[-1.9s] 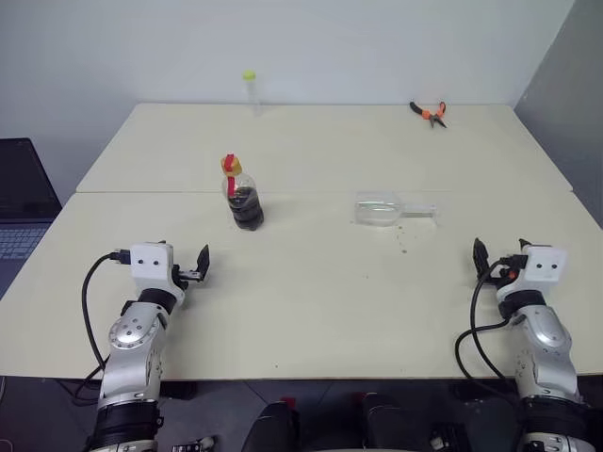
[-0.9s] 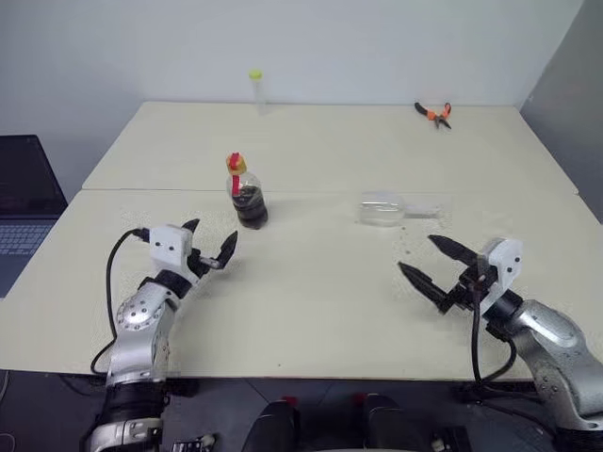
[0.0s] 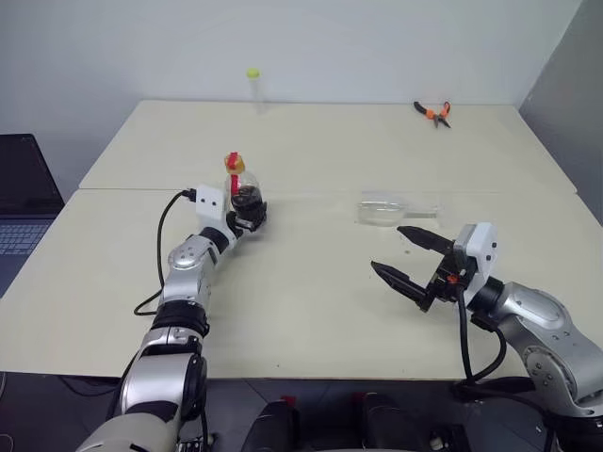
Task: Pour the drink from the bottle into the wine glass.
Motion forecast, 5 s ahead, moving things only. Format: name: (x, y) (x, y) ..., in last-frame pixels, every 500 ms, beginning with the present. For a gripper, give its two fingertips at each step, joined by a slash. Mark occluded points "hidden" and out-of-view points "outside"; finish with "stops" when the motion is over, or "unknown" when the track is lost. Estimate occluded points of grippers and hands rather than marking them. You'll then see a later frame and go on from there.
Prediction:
plastic drink bottle with red tape: (245, 195) (247, 192) (267, 201) (309, 240) (351, 280) (354, 281) (356, 281) (360, 285) stops
yellow bottle cap with red tape: (235, 162) (236, 159) (259, 168) (308, 210) (358, 251) (364, 254) (367, 254) (377, 260) (379, 264) stops
left gripper: (231, 192)/(266, 202) (237, 190)/(269, 196) (259, 196)/(284, 204) (308, 236)/(324, 251) (358, 276)/(364, 298) (361, 277)/(367, 299) (363, 278)/(369, 299) (367, 280)/(373, 301) stops
right gripper: (370, 262)/(397, 228) (367, 258)/(394, 223) (367, 261)/(395, 224) (366, 266)/(395, 226) (366, 271)/(395, 228) (360, 267)/(382, 234) (356, 262)/(370, 242) (371, 270)/(372, 248) (366, 282)/(378, 249) (357, 274)/(383, 236) (362, 271)/(386, 247)

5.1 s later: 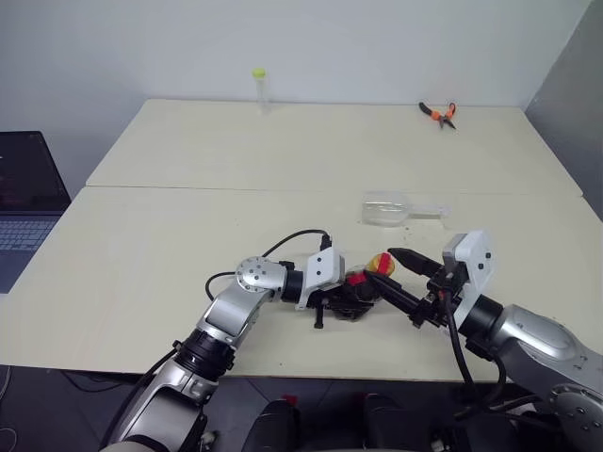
right gripper: (363, 270)/(387, 250) (368, 268)/(387, 255) (378, 274)/(386, 249) (372, 281)/(378, 233) (383, 279)/(400, 237) (398, 278)/(423, 244) (377, 281)/(401, 245) (373, 268)/(401, 236) (394, 286)/(420, 254) (368, 271)/(394, 243) (368, 261)/(387, 248)

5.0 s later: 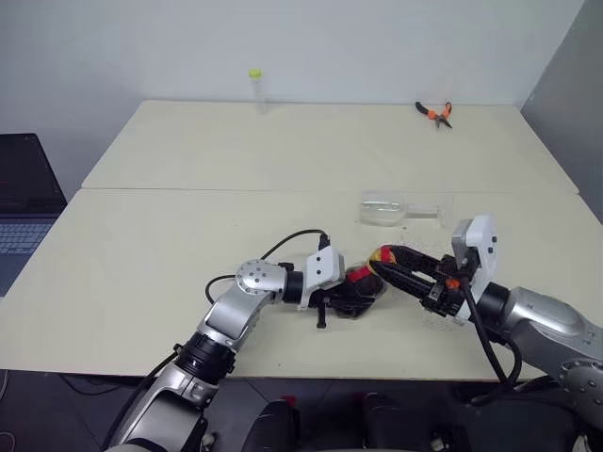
plastic drink bottle with red tape: (363, 286) (362, 284) (362, 282) (362, 280) (340, 253) (301, 215) (252, 200) (221, 195) (218, 196) (220, 196) (214, 197)
yellow bottle cap with red tape: (383, 258) (414, 261) (454, 265) (462, 288) (465, 292) (464, 291) hidden hidden hidden hidden hidden
left gripper: (369, 280)/(375, 299) (369, 277)/(375, 297) (369, 273)/(375, 294) (370, 272)/(376, 294) (342, 248)/(354, 265) (294, 212)/(316, 224) (245, 200)/(268, 208) (210, 194)/(242, 197) (204, 211)/(246, 215) (209, 233)/(248, 243) (276, 223)/(305, 249)
right gripper: (368, 262)/(387, 248) (400, 264)/(419, 252) (440, 267)/(458, 257) (442, 290)/(467, 281) (430, 291)/(463, 273) (404, 281)/(438, 253) (352, 265)/(382, 233) (323, 256)/(349, 221) (340, 260)/(367, 225) (390, 254)/(418, 221) (417, 224)/(433, 193)

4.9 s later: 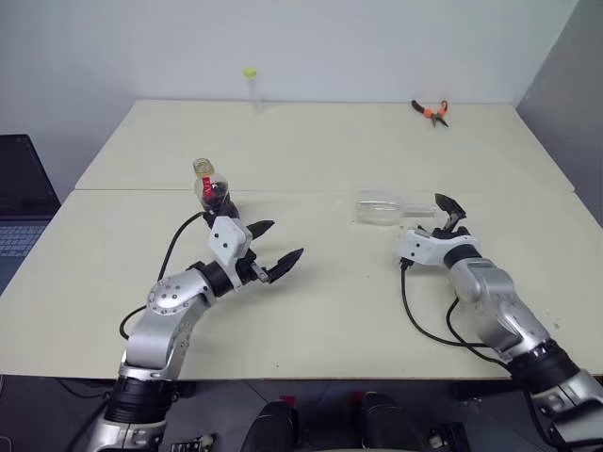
clear wine glass: (396, 208) (392, 207) (389, 205) (376, 183) (357, 181) (336, 195) (321, 203) (305, 210) stops
left gripper: (274, 222)/(303, 249) (285, 224)/(311, 252) (288, 224)/(313, 252) (272, 229)/(296, 259) (247, 220)/(272, 253) (234, 218)/(261, 249) (231, 215)/(257, 246) (227, 213)/(253, 243) (217, 207)/(248, 239) (213, 208)/(245, 240) (194, 221)/(234, 239)
right gripper: (417, 226)/(435, 194) (415, 214)/(423, 189) (415, 208)/(418, 191) (381, 202)/(391, 196) (345, 208)/(358, 208) (320, 222)/(336, 220) (306, 231)/(324, 223) (293, 240)/(313, 226) (288, 246)/(316, 225) (302, 248)/(328, 222) (341, 256)/(368, 224)

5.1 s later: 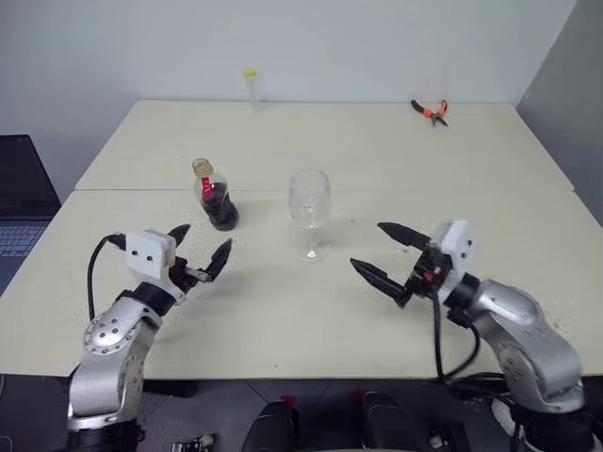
plastic drink bottle with red tape: (215, 197) (215, 197) (215, 197) (224, 194) (262, 151) (270, 147) (273, 148) (276, 143) stops
left gripper: (189, 224)/(232, 238) (196, 207)/(236, 222) (204, 193)/(244, 200) (217, 191)/(244, 200) (257, 143)/(279, 156) (269, 136)/(282, 152) (269, 136)/(278, 151) (272, 136)/(281, 133) (274, 138)/(283, 127) stops
right gripper: (351, 258)/(378, 224) (342, 276)/(365, 233) (344, 268)/(368, 227) (347, 264)/(372, 223) (333, 242)/(364, 205) (316, 226)/(349, 192) (307, 222)/(340, 189) (308, 221)/(341, 189) stops

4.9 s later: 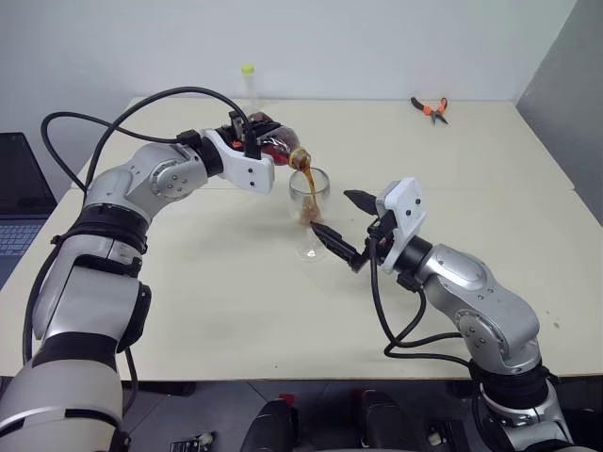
plastic drink bottle with red tape: (275, 139) (275, 139) (275, 139) (275, 139) (275, 139) (275, 139) (276, 139) (278, 139) (276, 137) (273, 139) (248, 149)
left gripper: (272, 137)/(281, 124) (272, 137)/(281, 124) (272, 137)/(281, 124) (272, 137)/(281, 124) (272, 137)/(281, 124) (272, 137)/(281, 124) (273, 135)/(281, 123) (274, 134)/(283, 122) (273, 133)/(281, 121) (269, 128)/(279, 134) (242, 147)/(260, 159)
right gripper: (310, 222)/(344, 192) (309, 223)/(343, 193) (309, 224)/(342, 193) (309, 224)/(342, 194) (309, 225)/(342, 194) (309, 225)/(342, 194) (309, 225)/(342, 194) (308, 225)/(341, 194) (308, 225)/(341, 195) (309, 224)/(342, 194) (307, 241)/(336, 203)

